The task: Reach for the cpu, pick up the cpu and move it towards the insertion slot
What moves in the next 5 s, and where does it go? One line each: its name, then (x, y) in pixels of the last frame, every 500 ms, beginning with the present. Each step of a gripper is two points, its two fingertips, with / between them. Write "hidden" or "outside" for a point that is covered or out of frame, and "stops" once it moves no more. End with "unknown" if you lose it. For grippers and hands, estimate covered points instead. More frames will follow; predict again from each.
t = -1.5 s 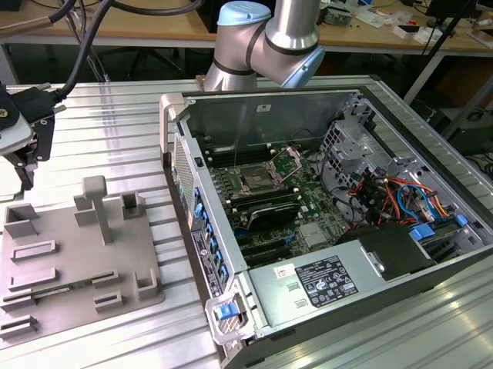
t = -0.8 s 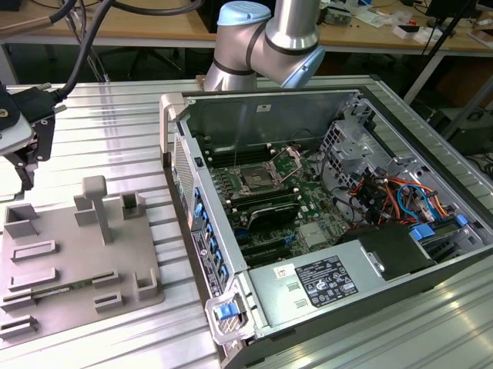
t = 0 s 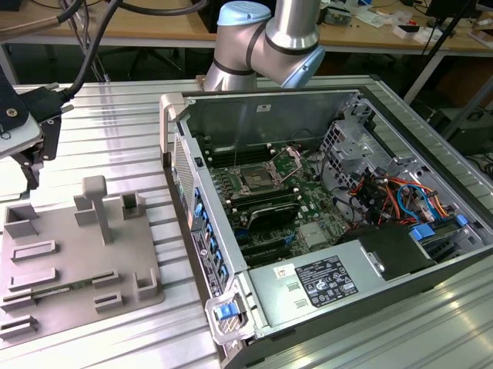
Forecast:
square silver CPU: (2, 181) (3, 178) (5, 175) (6, 172) (8, 171) (11, 170) (14, 170) (17, 170) (19, 170) (22, 170) (25, 168)
gripper: (34, 186)/outside (29, 177)/outside (29, 176)/outside (34, 175)/outside (39, 174)/outside (44, 174)/outside (49, 173)/outside (50, 173)/(1, 179) (50, 173)/(1, 179) (53, 172)/(4, 179) (55, 172)/(6, 178)

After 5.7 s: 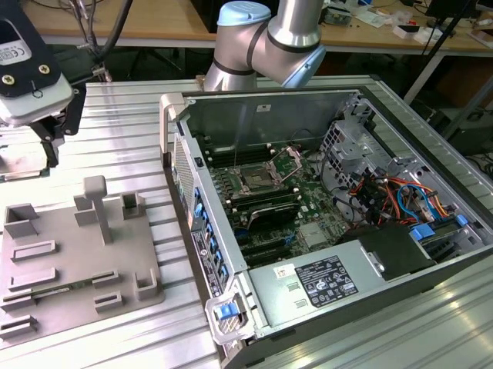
square silver CPU: (21, 162) (22, 161) (23, 160) (24, 159) (26, 158) (29, 158) (33, 158) (36, 157) (39, 155) (43, 152) (50, 150)
gripper: (53, 166)/(3, 172) (51, 163)/(0, 168) (54, 162)/(3, 168) (55, 162)/(4, 168) (56, 162)/(5, 168) (58, 162)/(8, 167) (63, 161)/(14, 167) (64, 161)/(14, 167) (63, 157)/(12, 162) (68, 156)/(17, 161) (78, 155)/(28, 160)

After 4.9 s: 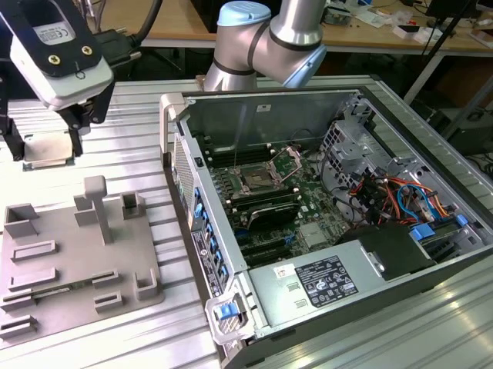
square silver CPU: (48, 150) (58, 149) (66, 149) (76, 148) (89, 147) (108, 146) (117, 146) (131, 146) (148, 146) (161, 146) (173, 145)
gripper: (75, 155)/(26, 160) (84, 154)/(36, 159) (92, 153)/(44, 158) (100, 152)/(54, 157) (111, 152)/(65, 157) (129, 151)/(86, 156) (139, 151)/(97, 155) (151, 151)/(109, 155) (167, 151)/(127, 154) (178, 150)/(139, 154) (188, 149)/(151, 153)

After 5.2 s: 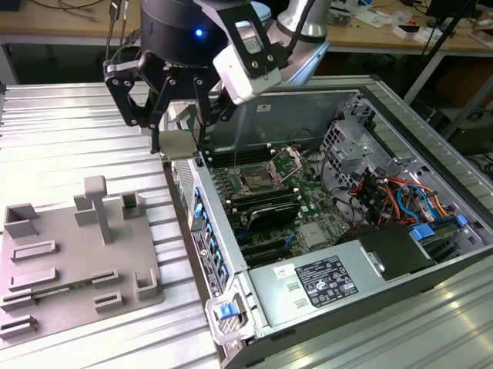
square silver CPU: (178, 145) (189, 145) (200, 145) (202, 145) (204, 145) (206, 145) (209, 144) (213, 142) (216, 140) (220, 138) (222, 137)
gripper: (193, 149)/(156, 152) (204, 149)/(168, 152) (213, 149)/(178, 152) (215, 149)/(181, 152) (218, 149)/(184, 152) (220, 149)/(187, 151) (223, 149)/(190, 151) (226, 146)/(194, 148) (230, 144)/(198, 145) (232, 142)/(201, 143) (234, 141)/(204, 141)

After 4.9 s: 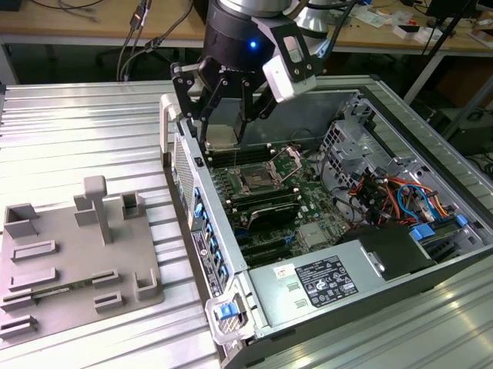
square silver CPU: (222, 137) (224, 135) (226, 134) (228, 132) (230, 130) (233, 129) (235, 127) (236, 126) (238, 124) (239, 122) (242, 122)
gripper: (234, 141)/(203, 142) (236, 139)/(206, 140) (238, 138)/(208, 138) (241, 136)/(211, 136) (243, 135)/(213, 134) (244, 133)/(216, 132) (246, 131)/(218, 130) (248, 129)/(220, 127) (249, 127)/(221, 126) stops

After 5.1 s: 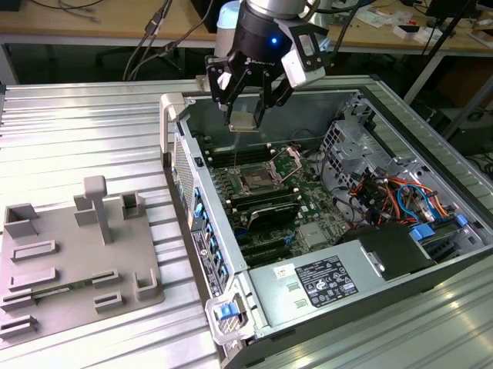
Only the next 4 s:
square silver CPU: (243, 122) (247, 120) (253, 117) (258, 114) (262, 114) (263, 112) (264, 111) stops
gripper: (253, 125)/(226, 124) (258, 123)/(232, 122) (262, 121)/(237, 120) (267, 118)/(243, 117) (271, 117)/(246, 116) (271, 115)/(247, 115) (271, 113)/(247, 113) stops

